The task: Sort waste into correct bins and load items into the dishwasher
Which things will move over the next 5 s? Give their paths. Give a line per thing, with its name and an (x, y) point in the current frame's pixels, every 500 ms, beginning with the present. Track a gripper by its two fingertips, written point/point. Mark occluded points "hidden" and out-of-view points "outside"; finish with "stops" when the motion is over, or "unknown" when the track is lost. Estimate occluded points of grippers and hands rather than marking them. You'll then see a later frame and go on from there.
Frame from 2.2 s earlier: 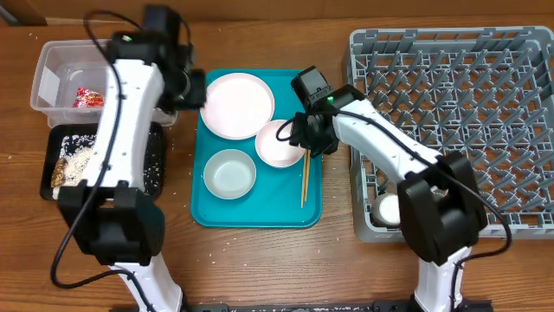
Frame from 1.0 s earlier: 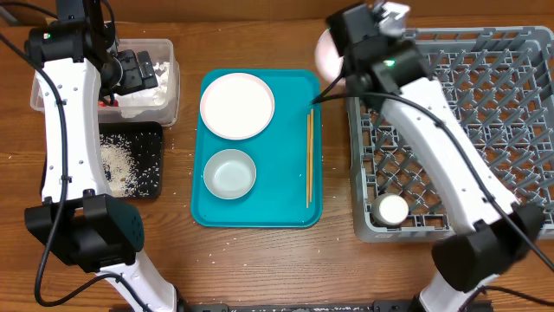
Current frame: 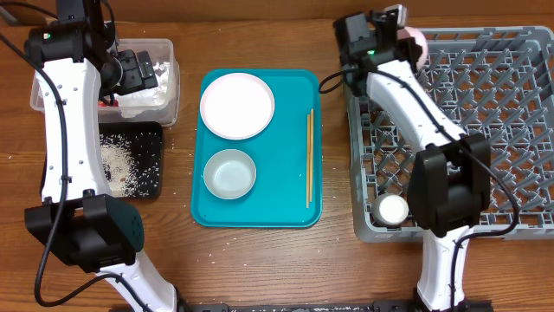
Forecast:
small pink bowl: (409, 49) (396, 62) (384, 74) (371, 86) stops
pale grey bowl: (229, 174) (229, 174) (229, 174) (229, 174) (231, 174) (257, 168) hidden (428, 108) (419, 110) (410, 118) (400, 127)
robot's right gripper: (423, 59)/(424, 59) (416, 67)/(418, 67) (360, 97)/(392, 79) (274, 120)/(305, 113) (250, 177)/(263, 174) (276, 175)/(276, 175) (414, 128)/(414, 128) (446, 137)/(447, 137) (434, 132)/(435, 132) (430, 133)/(430, 133) (433, 132)/(435, 132)

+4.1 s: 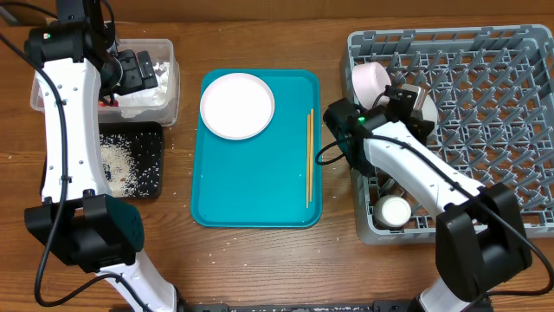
pale grey bowl: (417, 111) (408, 120) (398, 128) (389, 137) (384, 139) stops
pink plate: (237, 106) (237, 106) (237, 106) (237, 106) (237, 106) (239, 109) (243, 117) (247, 144) (262, 145) (379, 60) (461, 54)
robot's right gripper: (433, 133)/(433, 133) (433, 133)/(433, 133) (433, 133)/(434, 133) (398, 154)/(431, 148) (335, 126)/(379, 129) (257, 118)/(284, 122) (260, 134)/(279, 138) (288, 162)/(294, 162) (298, 154)/(299, 154) (439, 72)/(439, 72) (491, 71)/(491, 71)

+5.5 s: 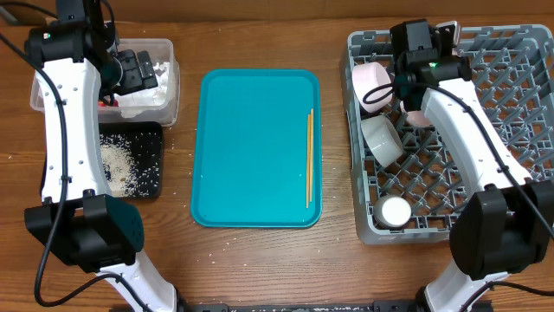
wooden chopstick: (308, 161) (308, 161) (308, 161) (308, 161) (306, 161) (304, 161) (304, 163) (308, 162) (309, 162) (296, 166) (280, 171)
wooden chopstick: (312, 155) (312, 155) (312, 155) (312, 155) (310, 155) (307, 155) (306, 157) (312, 157) (312, 158) (306, 162) (298, 167)
robot's right gripper: (460, 84)/(471, 83) (417, 72)/(472, 67) (287, 124)/(324, 117) (292, 146)/(313, 146) (297, 150)/(317, 150) (305, 151)/(310, 151) (306, 153)/(309, 153) (306, 137)/(313, 137) (307, 141)/(318, 140) (303, 147)/(316, 146) (307, 148)/(309, 148)

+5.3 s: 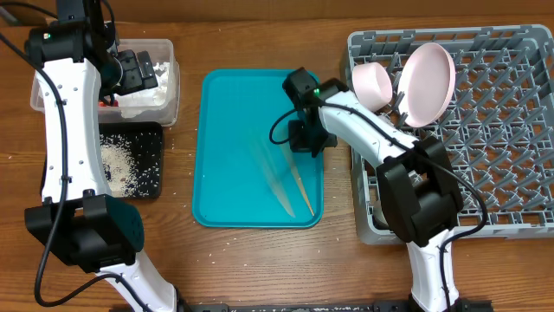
wooden chopstick: (270, 173) hidden (45, 155) (6, 159) stops
wooden chopstick: (293, 170) (255, 200) (255, 218) (255, 218) (255, 218) (255, 218) (255, 218) (255, 217) (256, 217) (261, 214) (261, 203)
robot's right gripper: (308, 150)/(309, 150) (302, 146)/(307, 146) (273, 187)/(289, 178) (253, 208)/(267, 189) (254, 221)/(265, 201) (249, 224)/(258, 203) (247, 220)/(256, 200) (246, 221)/(256, 198) (250, 217)/(261, 196) (270, 218)/(284, 198) (271, 210)/(280, 196)

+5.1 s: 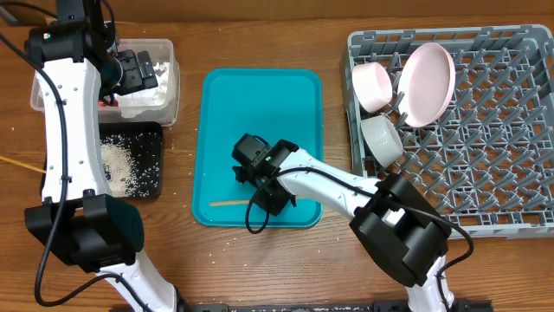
wooden chopstick: (261, 200) (260, 185) (305, 101) (393, 76) (484, 88) (494, 124) (499, 135) (501, 139) stops
robot's right gripper: (273, 205)/(277, 197) (276, 198)/(276, 197) (302, 120)/(303, 120) (419, 83)/(420, 83) (503, 105)/(503, 106) (486, 131)/(497, 140) (485, 128)/(499, 139) (496, 115)/(514, 126) (454, 137)/(513, 161) (453, 140)/(514, 159) (421, 142)/(475, 145)

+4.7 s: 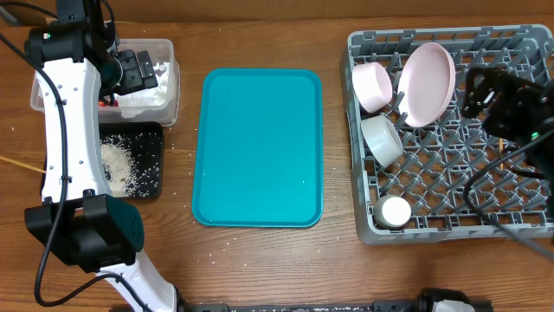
robot's left gripper: (106, 96)/(151, 82) (106, 96)/(151, 82) (106, 96)/(151, 82) (106, 96)/(151, 82) (106, 96)/(151, 82) (112, 78)/(165, 69) (157, 56)/(212, 60) (157, 155)/(205, 160) (161, 182)/(206, 186) stops
robot's right gripper: (459, 91)/(520, 105) (408, 167)/(458, 168) (398, 180)/(443, 180) (403, 181)/(449, 182) stops

